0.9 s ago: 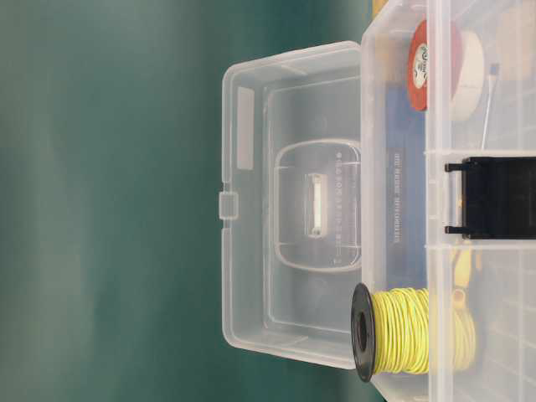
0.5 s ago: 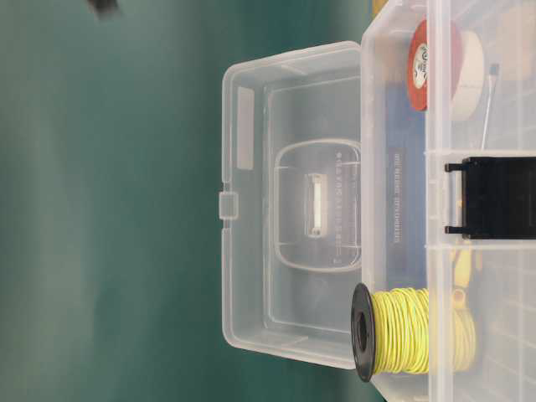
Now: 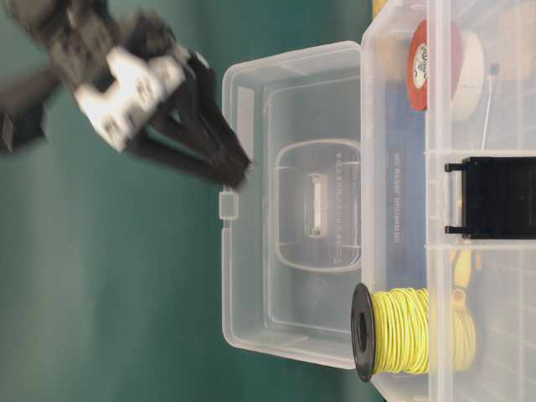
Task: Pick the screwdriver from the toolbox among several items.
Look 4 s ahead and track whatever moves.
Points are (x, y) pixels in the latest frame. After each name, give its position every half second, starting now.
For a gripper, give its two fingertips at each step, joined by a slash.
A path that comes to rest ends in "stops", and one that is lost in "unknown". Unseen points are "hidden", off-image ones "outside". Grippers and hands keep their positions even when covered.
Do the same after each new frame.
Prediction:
yellow and black screwdriver: (476, 193) (476, 193) (479, 187) (360, 183) hidden hidden hidden hidden hidden
black robot gripper: (237, 186)/(249, 164) (408, 243)/(406, 219) (478, 249)/(473, 228) (363, 240)/(365, 216) outside outside outside outside (235, 85)/(252, 58)

